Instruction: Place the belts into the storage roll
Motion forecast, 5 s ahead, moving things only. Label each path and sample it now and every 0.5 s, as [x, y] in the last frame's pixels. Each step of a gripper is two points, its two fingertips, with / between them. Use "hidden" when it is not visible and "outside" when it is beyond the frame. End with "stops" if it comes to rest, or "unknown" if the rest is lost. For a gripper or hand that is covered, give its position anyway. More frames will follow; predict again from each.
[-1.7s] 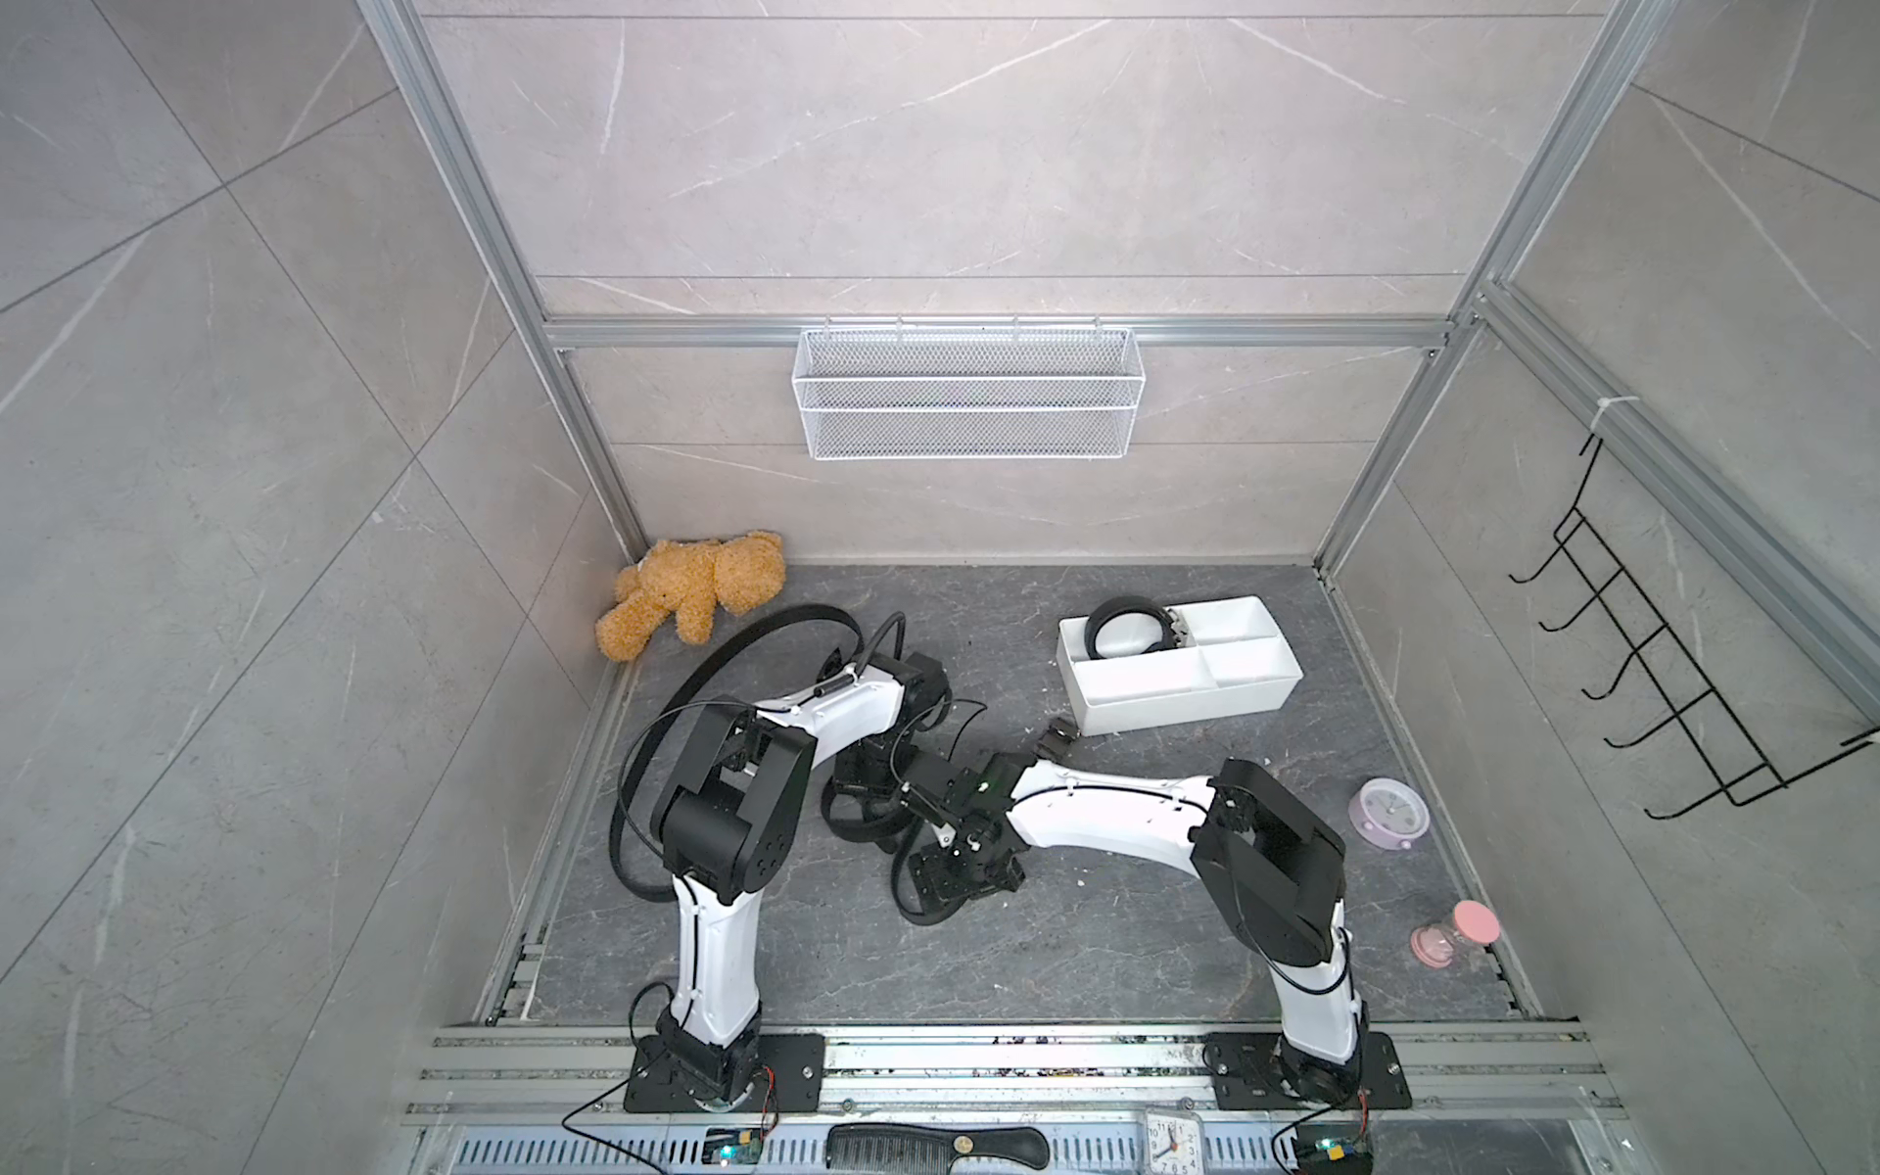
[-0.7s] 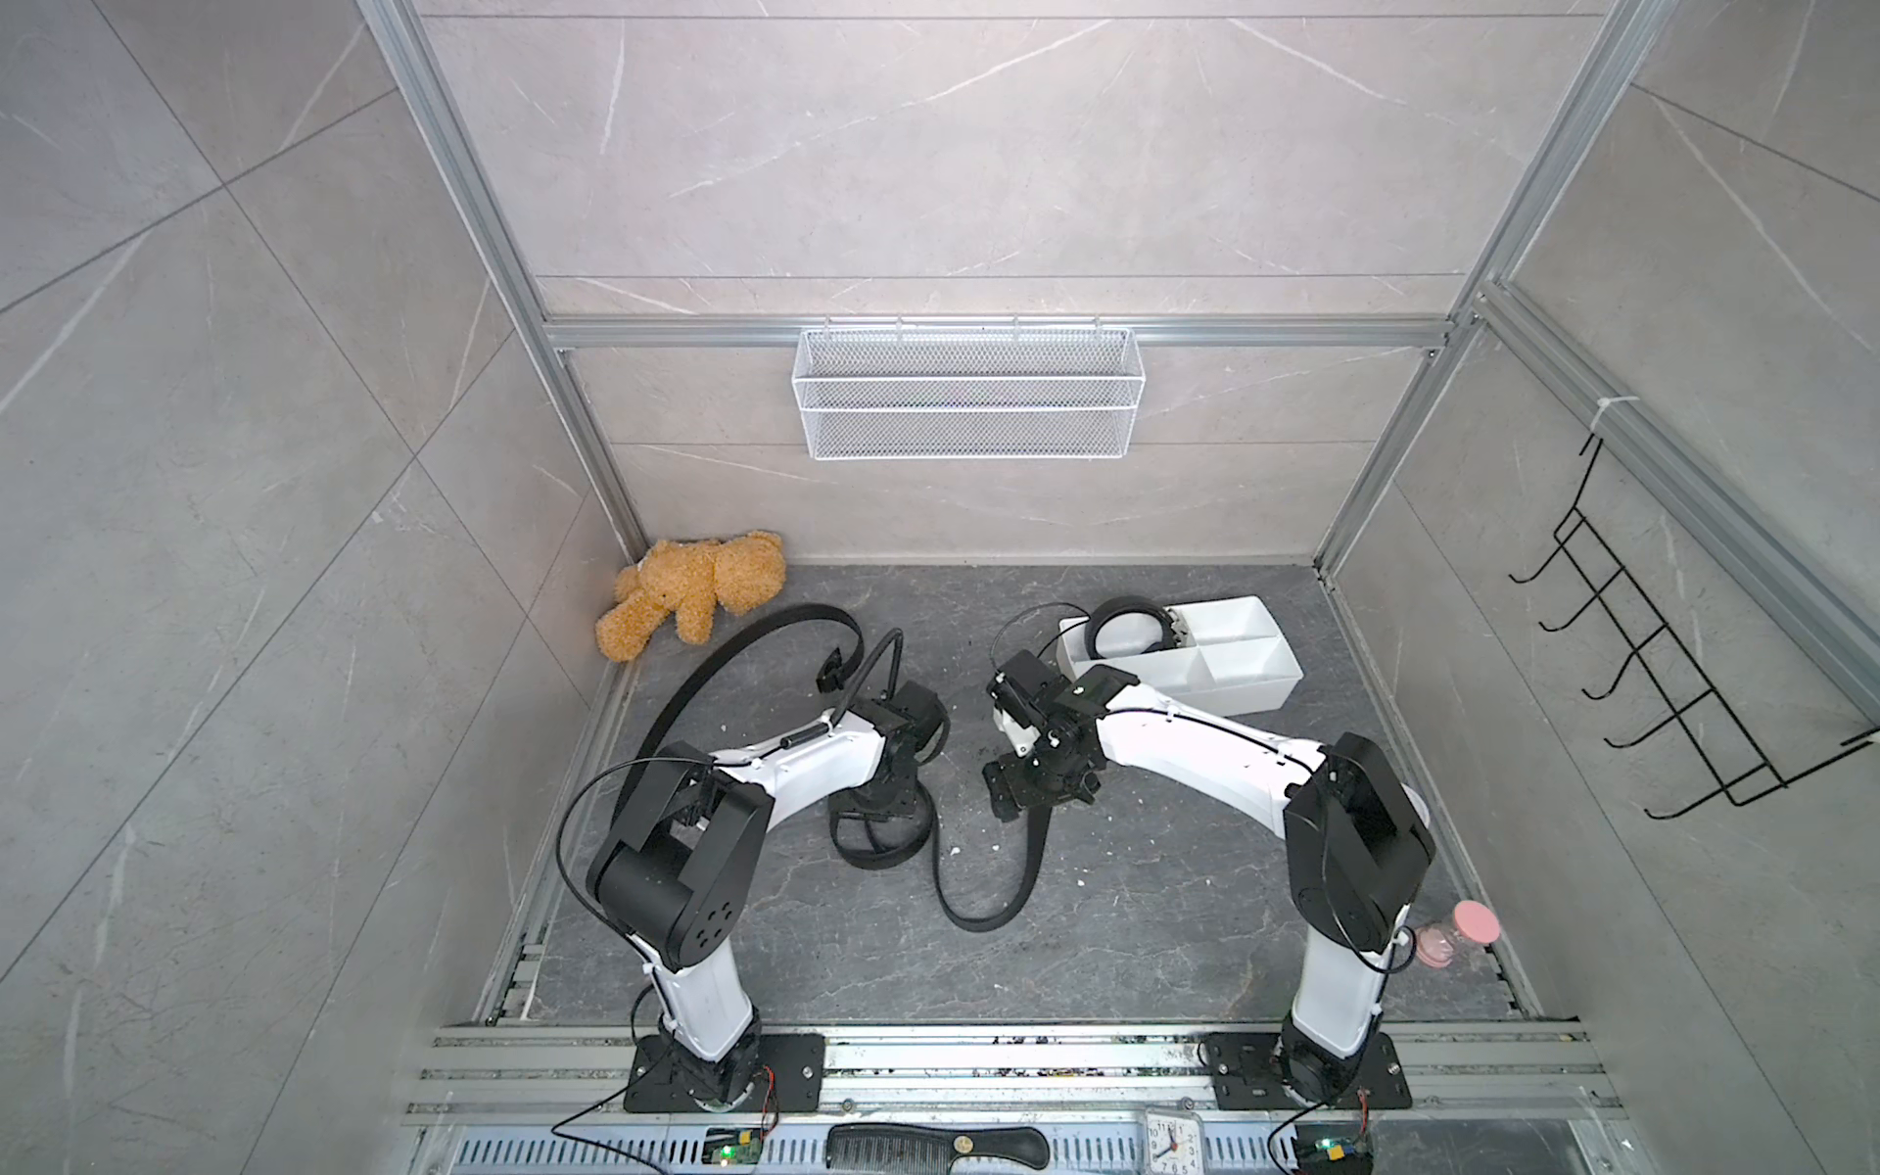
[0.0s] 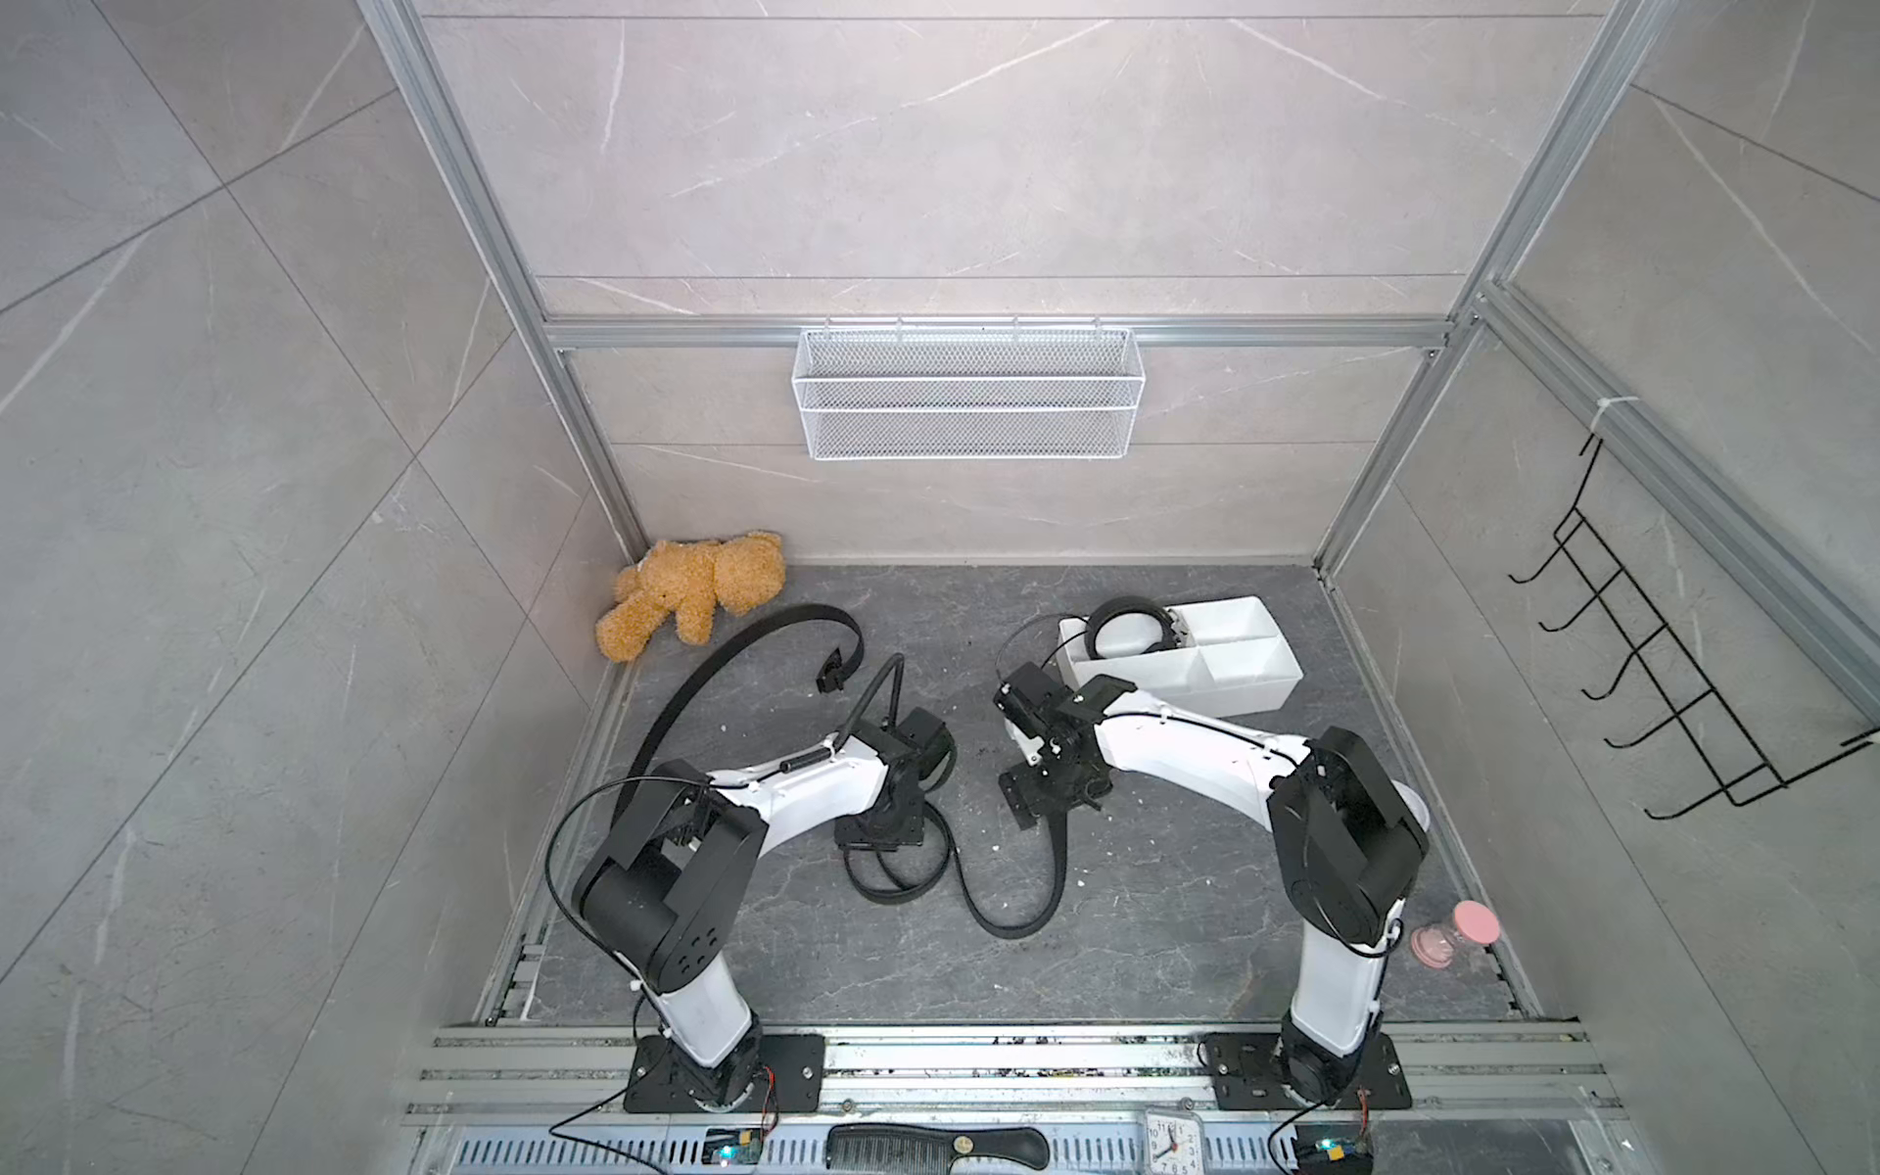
black belt with metal buckle: [960, 867] [954, 852] [947, 837] [940, 822] [925, 803] [972, 827] [988, 845] [949, 835] [950, 810] [960, 810] [962, 823]
robot's left gripper: [878, 843]/[880, 843] [881, 842]/[882, 842] [882, 832]/[884, 832] [899, 741]/[900, 741] [904, 728]/[905, 728] [904, 728]/[906, 728] [914, 721]/[915, 721] [946, 674]/[947, 674] [945, 675]/[947, 675] [946, 675]/[947, 675] [945, 684]/[966, 682]
robot's right gripper: [1019, 815]/[1070, 794] [1050, 835]/[1079, 823] [1071, 909]/[1074, 908] [992, 883]/[995, 883] [947, 880]/[985, 881] [1015, 815]/[1066, 804] [975, 873]/[1014, 855] [891, 807]/[931, 796] [990, 768]/[1045, 767] [971, 688]/[1024, 695] [990, 685]/[1003, 688]

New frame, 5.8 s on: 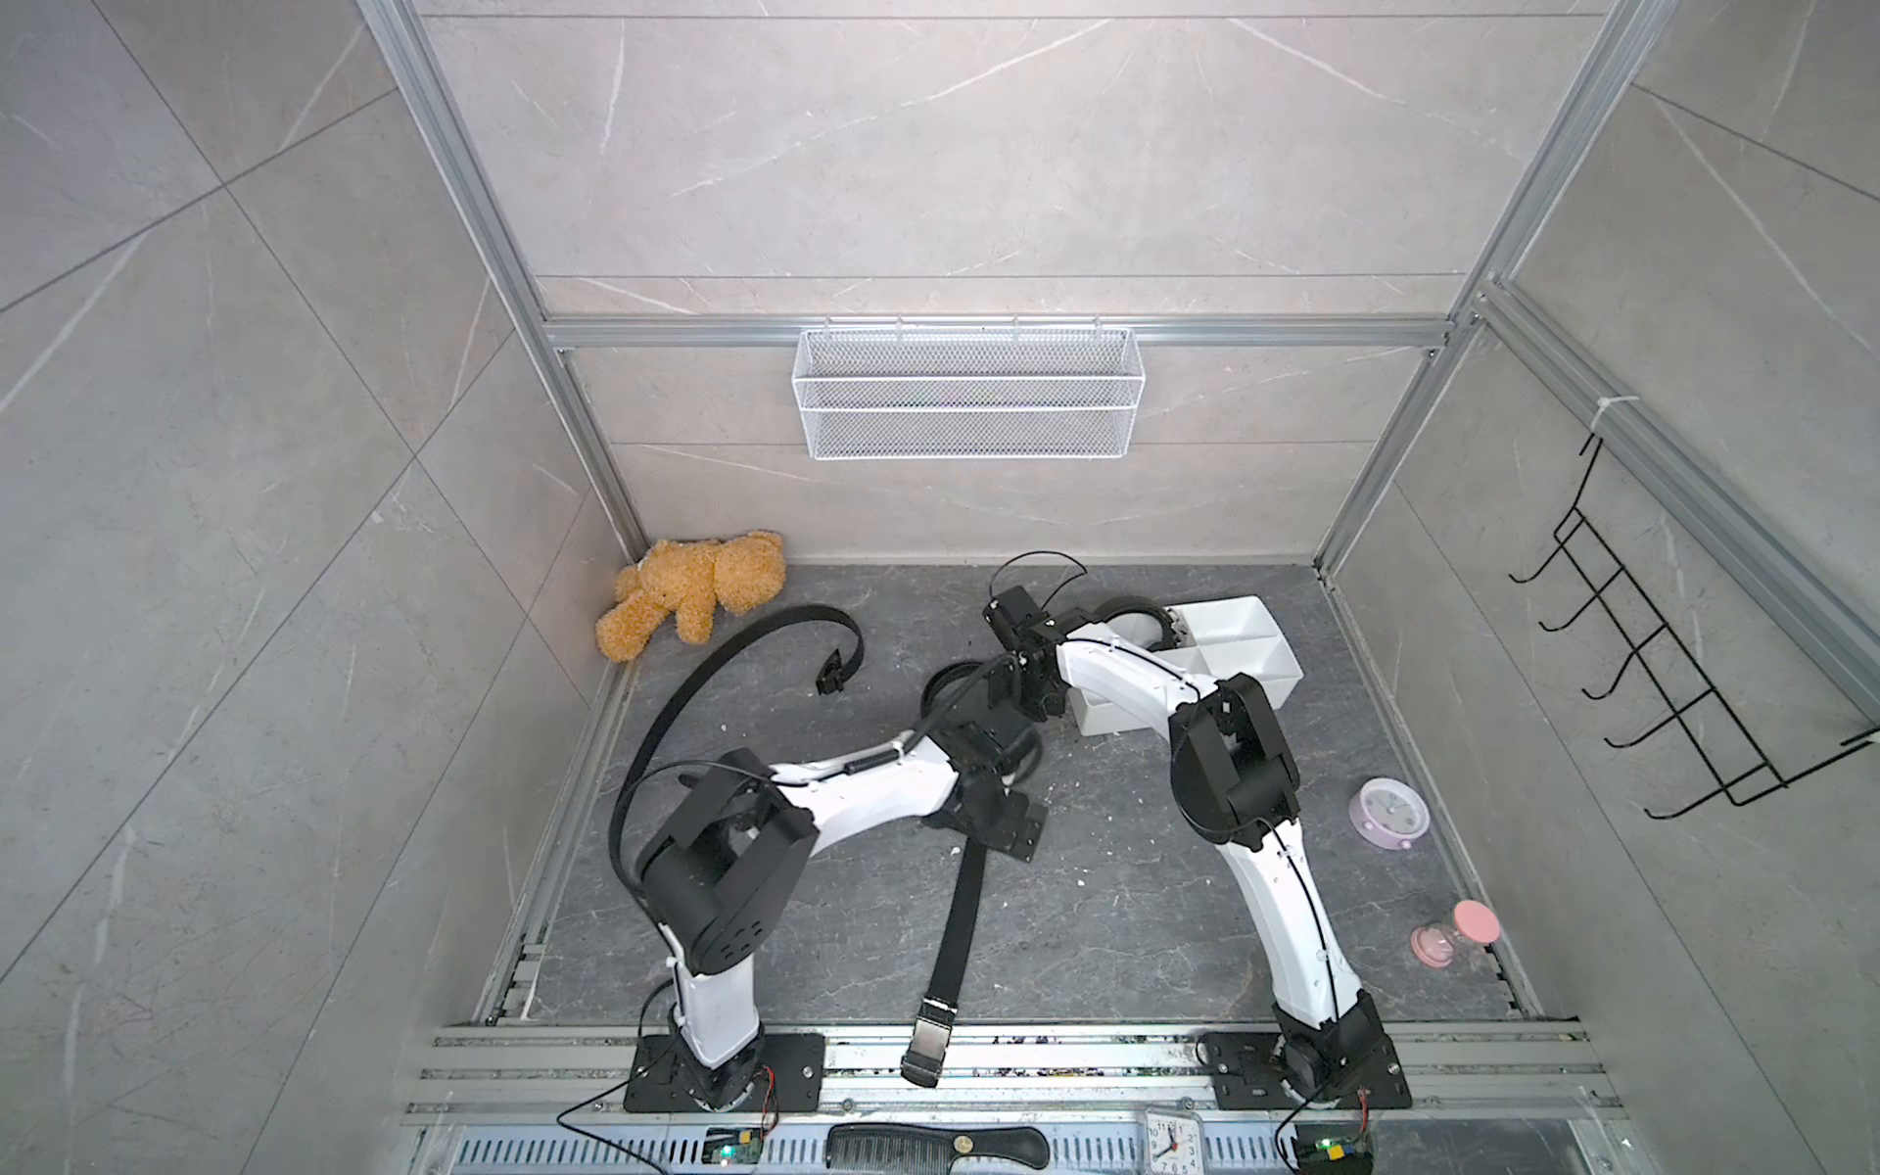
black belt with metal buckle: [958, 852] [956, 834] [957, 805] [967, 811] [968, 817] [978, 820] [1009, 822] [1037, 837] [1021, 860] [1002, 867] [981, 867]
robot's left gripper: [962, 820]/[1028, 842] [916, 813]/[970, 825] [866, 809]/[880, 812] [871, 806]/[872, 807] [848, 782]/[849, 783] [819, 753]/[821, 753] [902, 691]/[904, 691] [986, 700]/[991, 703] [910, 682]/[974, 703] [897, 876]/[957, 878] [958, 904]/[1017, 898]
robot's right gripper: [1009, 714]/[1017, 714] [1023, 739]/[1034, 739] [1046, 806]/[1058, 805] [1047, 846]/[1075, 838] [1075, 866]/[1103, 858] [1096, 885]/[1134, 871] [1119, 907]/[1132, 899] [1108, 913]/[1119, 905] [1095, 915]/[1105, 908] [1085, 918]/[1096, 911] [1076, 915]/[1086, 909]

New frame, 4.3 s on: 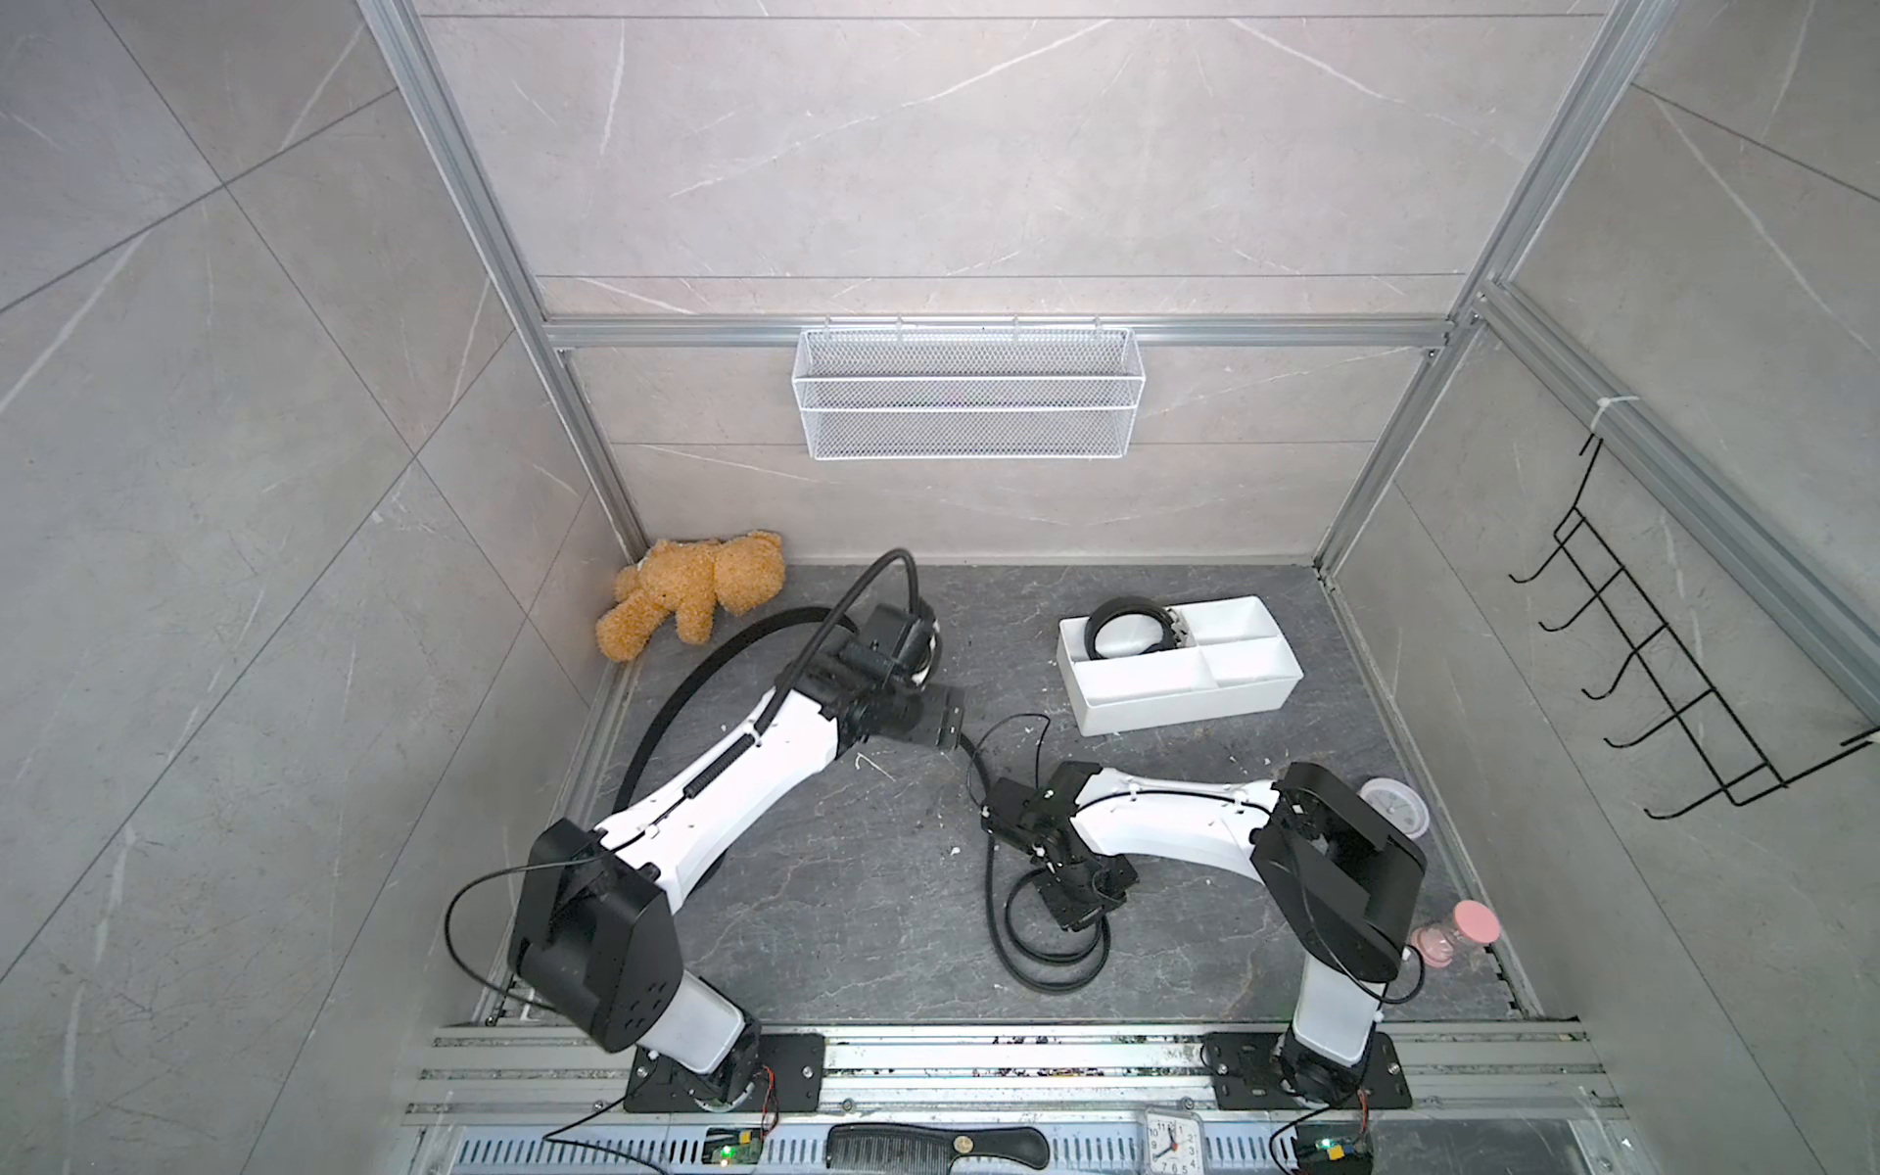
black belt with metal buckle: [1010, 867] [990, 867] [981, 872] [979, 875] [975, 875] [969, 876] [959, 877] [950, 878] [946, 885] [949, 897] [952, 903]
robot's left gripper: [901, 714]/[963, 724] [938, 914]/[1001, 911] [972, 916]/[1022, 912] [966, 907]/[1007, 907] [946, 917]/[1002, 902] [963, 915]/[999, 901] [942, 952]/[984, 945] [936, 934]/[940, 933] stops
robot's right gripper: [1089, 916]/[1100, 909] [1081, 917]/[1092, 911] [1072, 916]/[1083, 911] [1072, 916]/[1083, 911] [1046, 915]/[1058, 910] [1047, 915]/[1059, 911] [1038, 908]/[1050, 904] [1002, 902]/[1041, 891] [957, 758]/[1008, 747] [866, 722]/[920, 702] [854, 804]/[901, 765]

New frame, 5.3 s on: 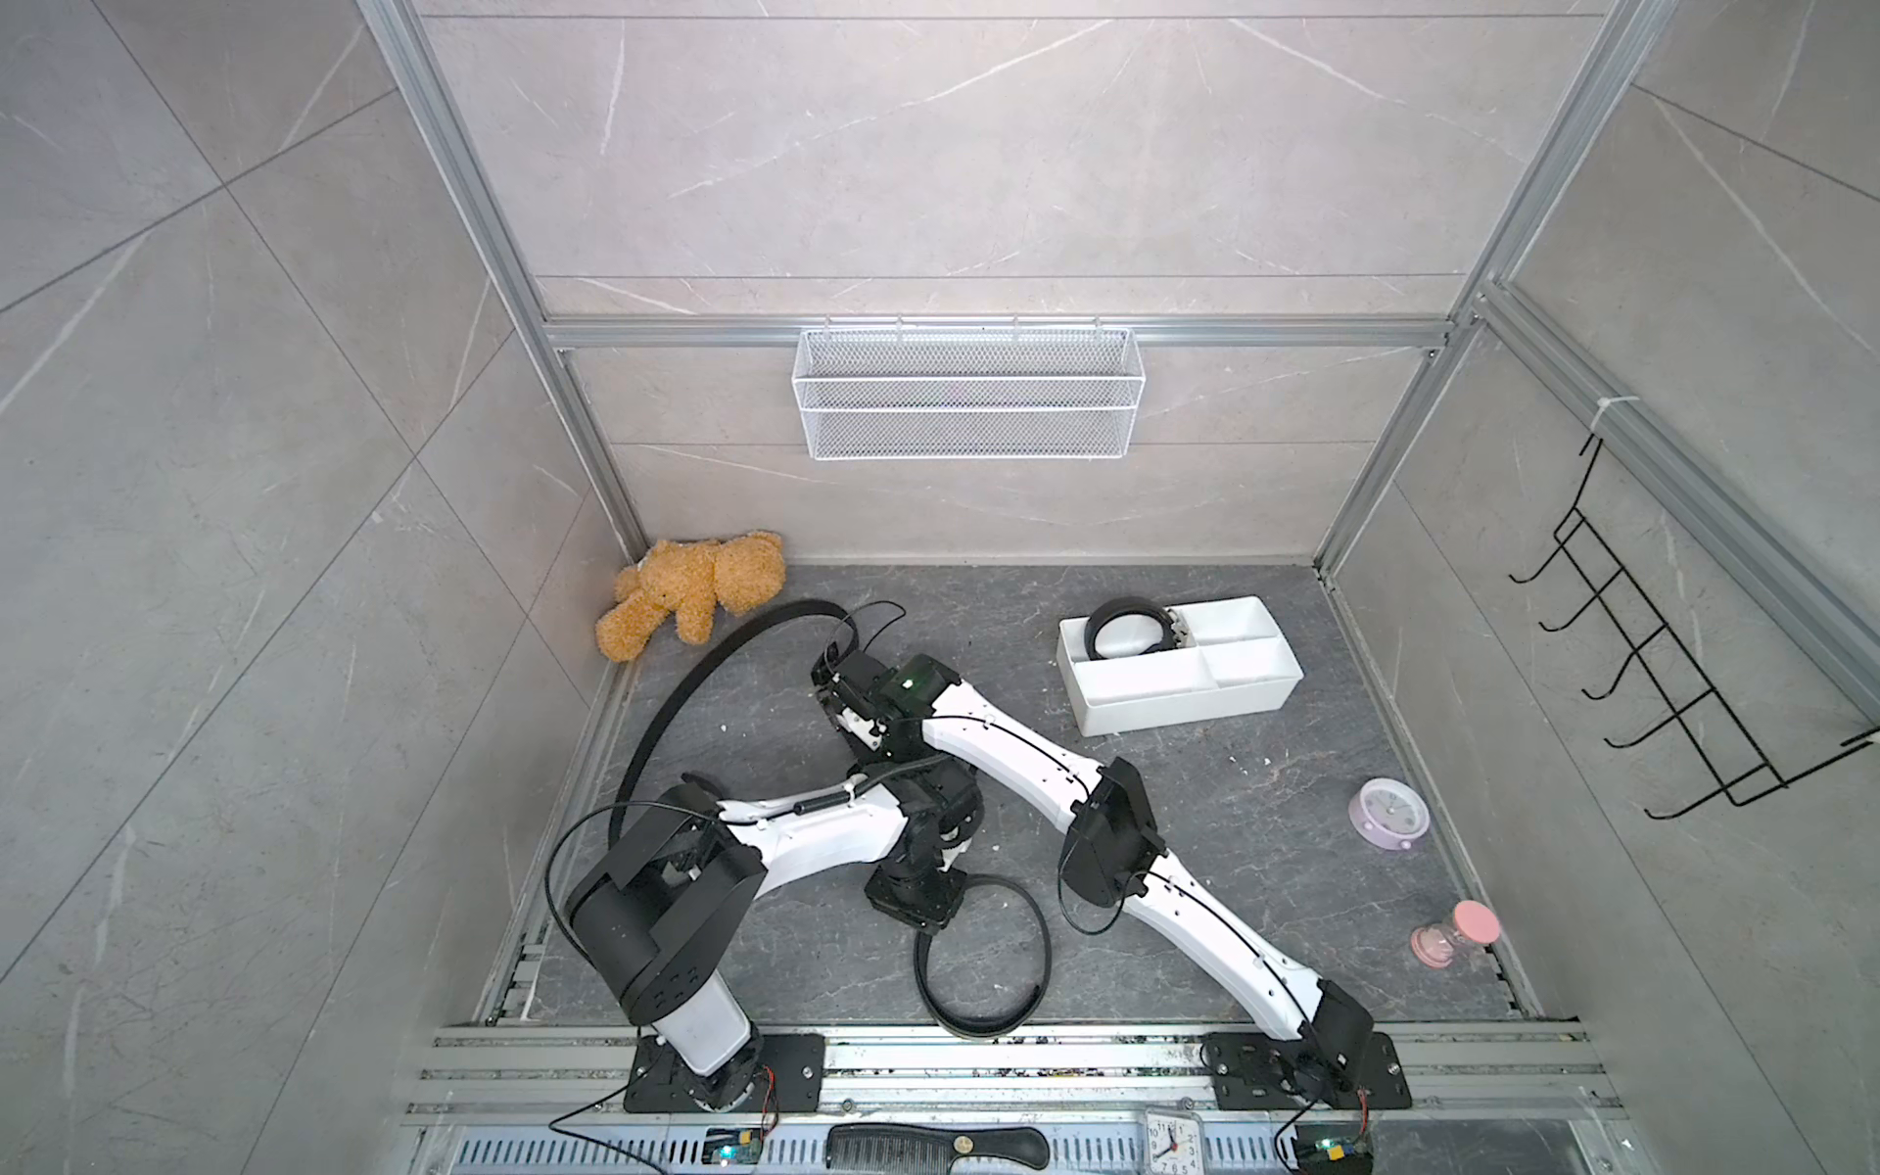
black belt with metal buckle: [952, 905] [955, 877] [958, 872] [946, 871] [963, 864] [972, 866] [977, 865] [973, 859] [977, 838] [1008, 816] [1003, 822]
robot's left gripper: [929, 927]/[932, 928] [899, 898]/[903, 898] [887, 891]/[896, 891] [870, 864]/[886, 864] [870, 864]/[885, 864] [870, 864]/[885, 863] [875, 864]/[885, 863] [867, 829]/[871, 829] [859, 800]/[862, 799] [860, 800]/[864, 799] [875, 776]/[878, 775]
robot's right gripper: [878, 797]/[920, 756] [956, 768]/[996, 741] [1002, 793]/[1034, 777] [1039, 807]/[1057, 804] [1084, 833]/[1088, 833] [1113, 857]/[1117, 857] [1137, 855]/[1142, 856] [1085, 885]/[1102, 886] [1049, 880]/[1104, 871] [1083, 786]/[1131, 767] [1076, 858]/[1124, 834]

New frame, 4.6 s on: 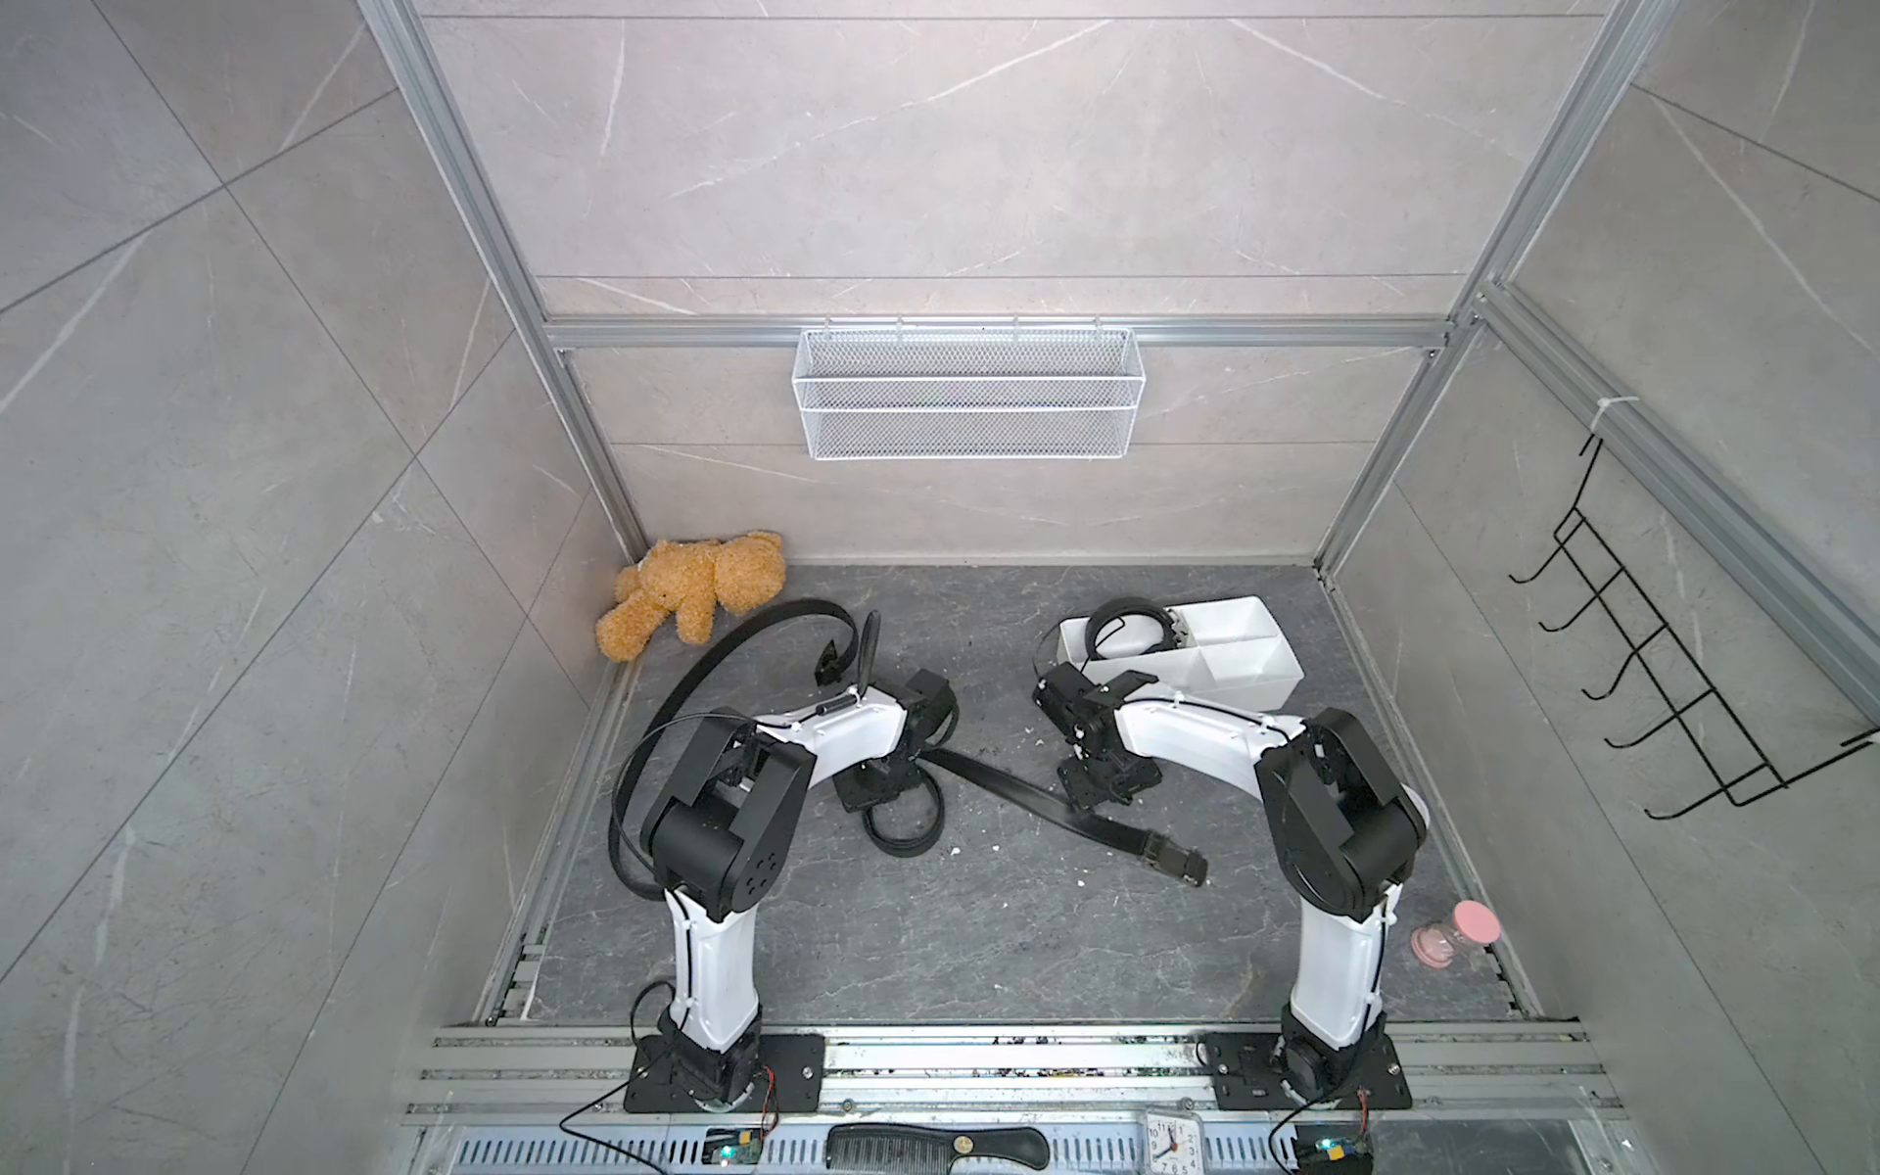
black belt with metal buckle: [1016, 811] [999, 826] [993, 835] [993, 840] [983, 840] [968, 840] [955, 843] stops
robot's left gripper: [860, 800]/[864, 799] [876, 775]/[880, 773] [887, 772]/[890, 771] [896, 768]/[900, 767] [930, 750]/[934, 748] [957, 742]/[960, 739] [964, 750]/[967, 748] [989, 766]/[993, 764] stops
robot's right gripper: [1088, 804]/[1133, 783] [1079, 839]/[1130, 821] [1012, 816]/[1052, 817] [1015, 855]/[1030, 851] [982, 833]/[985, 832] [970, 853]/[1004, 852] [915, 868]/[960, 872] [1016, 833]/[1072, 833] [1015, 788]/[1071, 789] [1006, 771]/[1059, 776] [1013, 791]/[1034, 795]

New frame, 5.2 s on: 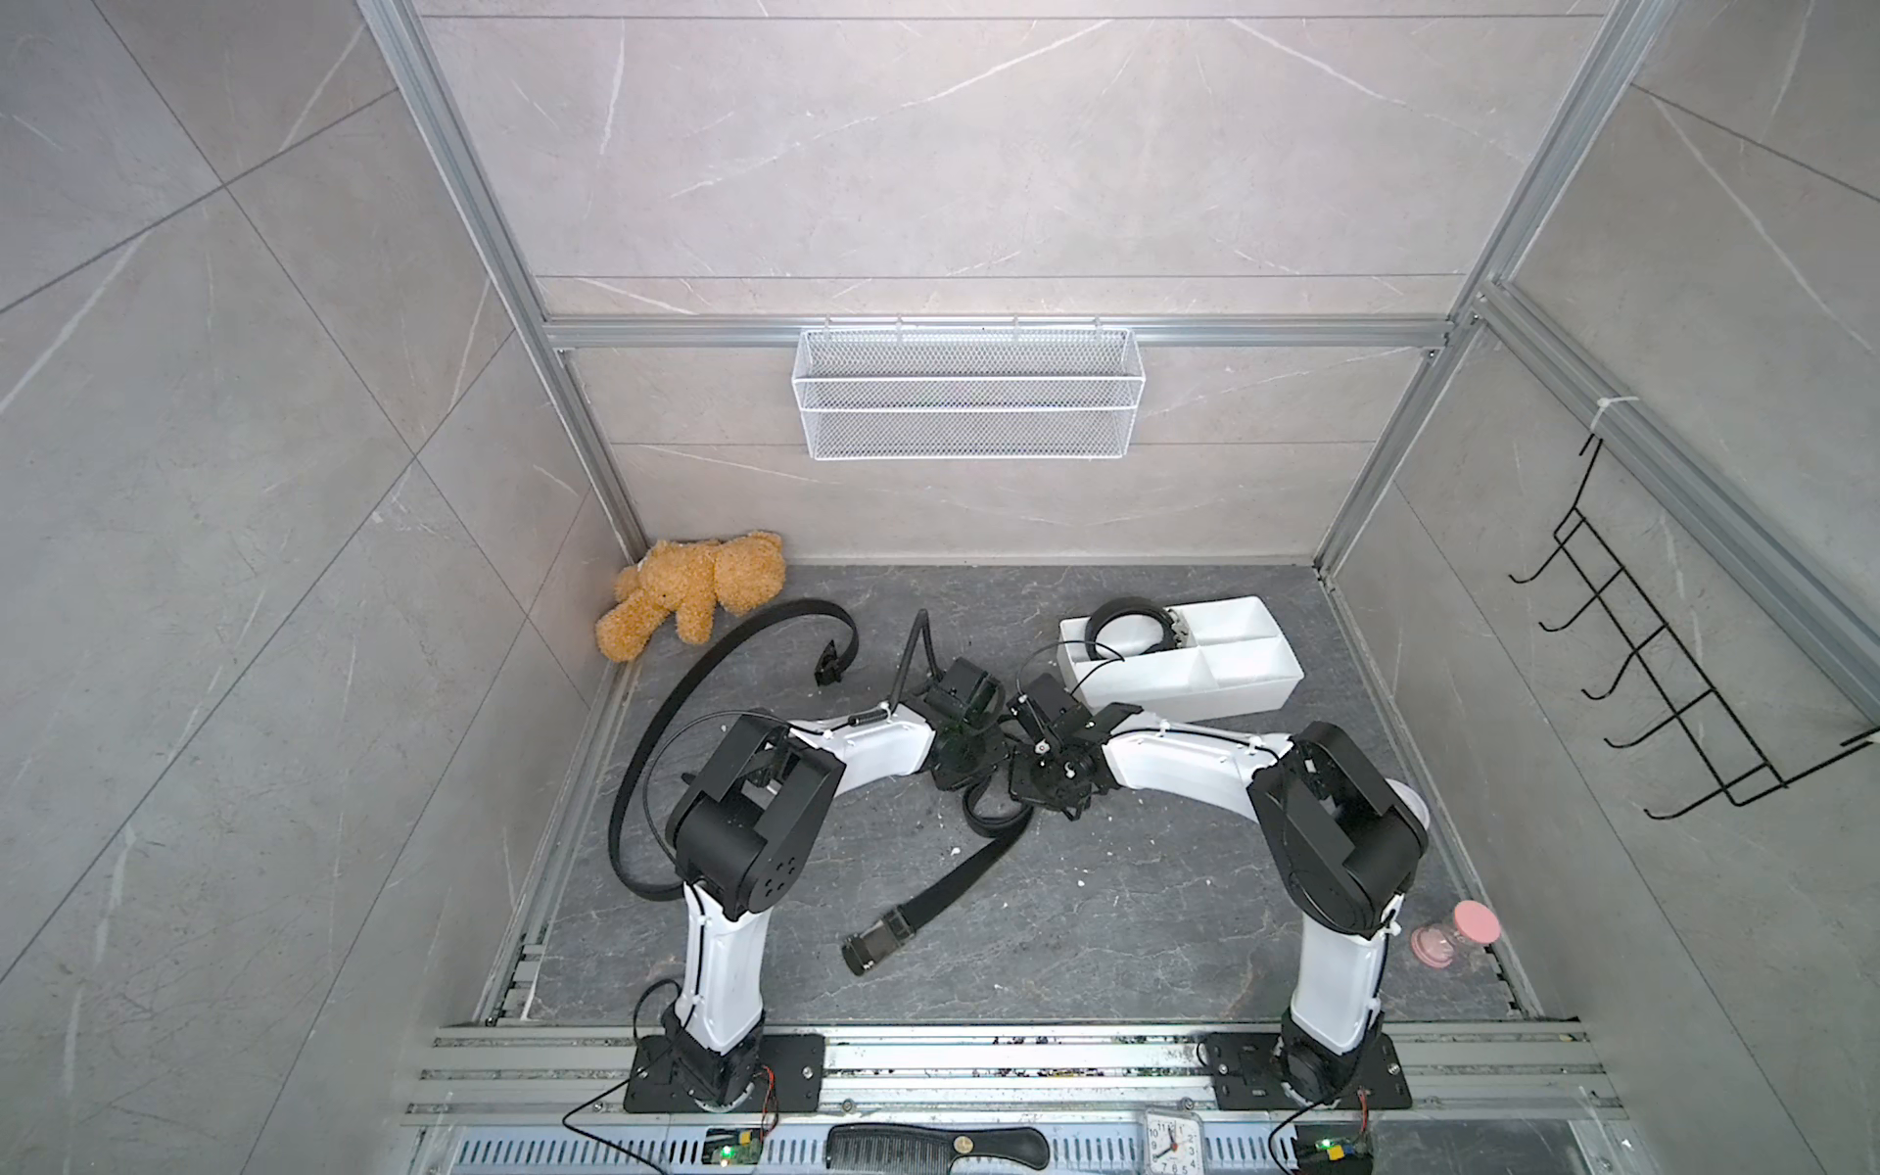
black belt with metal buckle: [955, 843] [965, 845] [971, 848] [976, 854] stops
robot's left gripper: [989, 774]/[993, 772] [923, 819]/[982, 799] [933, 847]/[1003, 859] [943, 905]/[995, 936] [958, 910]/[980, 926] [931, 910]/[958, 933] [929, 881]/[952, 898] [915, 889]/[965, 922] [959, 914]/[996, 949] [993, 908]/[1008, 919] [983, 902]/[985, 903]
robot's right gripper: [1022, 792]/[1030, 794] [1030, 800]/[1038, 802] [1034, 805]/[1042, 806] [1036, 807]/[1044, 809] [1040, 813]/[1049, 814] [1054, 826]/[1063, 826] stops

